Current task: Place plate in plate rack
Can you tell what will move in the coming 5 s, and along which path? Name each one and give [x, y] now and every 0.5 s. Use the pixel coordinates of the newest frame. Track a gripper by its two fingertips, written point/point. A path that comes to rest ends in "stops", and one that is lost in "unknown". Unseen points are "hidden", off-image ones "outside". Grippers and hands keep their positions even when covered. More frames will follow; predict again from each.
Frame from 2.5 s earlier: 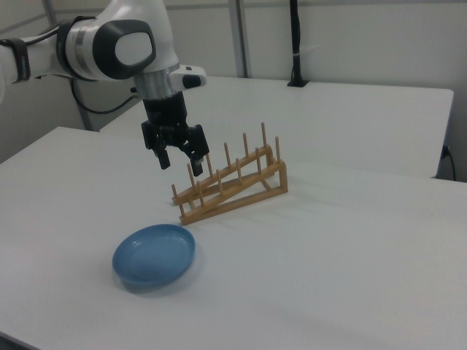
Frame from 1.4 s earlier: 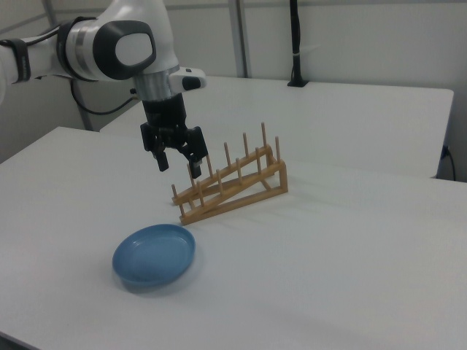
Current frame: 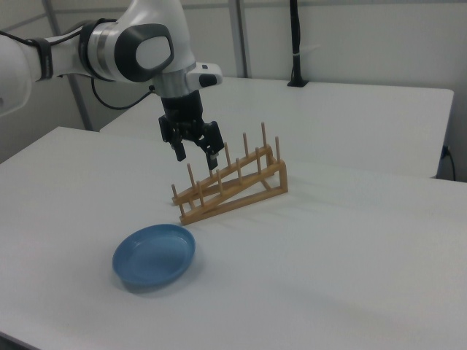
blue plate: [154, 255] [154, 255] [154, 255] [154, 255] [154, 255] [153, 255] [152, 255] [149, 252] [146, 232] [144, 197] [167, 169]
gripper: [213, 168]/[184, 160] [217, 168]/[188, 161] [224, 195]/[191, 190] [213, 230]/[185, 227] [204, 244]/[179, 241] [202, 250]/[182, 247] [195, 253]/[184, 252] [190, 253]/[187, 253] [189, 245]/[185, 245] [182, 190]/[180, 190] [196, 142]/[194, 142]

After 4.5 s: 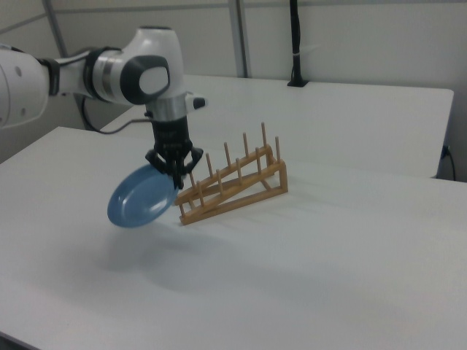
blue plate: [144, 195] [168, 168] [192, 141] [211, 123] [215, 131] [214, 137] [206, 140] [199, 143] [203, 142] [207, 140] [208, 151]
gripper: [181, 188]/[179, 188] [197, 140]/[196, 140] [220, 120]/[219, 119] [237, 113]/[236, 113] [233, 119]/[232, 120] [234, 124]/[232, 125] [221, 122]/[220, 123] [216, 130]/[214, 131] [217, 126]/[215, 126] [219, 124]/[218, 124] [220, 135]/[219, 136]

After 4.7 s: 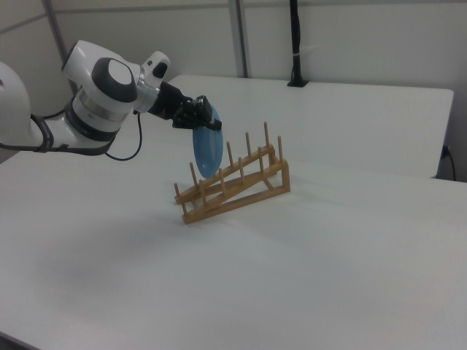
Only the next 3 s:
blue plate: [208, 140] [208, 157] [208, 165] stops
gripper: [220, 126]/[219, 127] [220, 141]/[218, 142] [224, 144]/[213, 150] [210, 148]/[193, 148] [185, 159]/[162, 156] [161, 170]/[134, 164] [179, 173]/[153, 165]

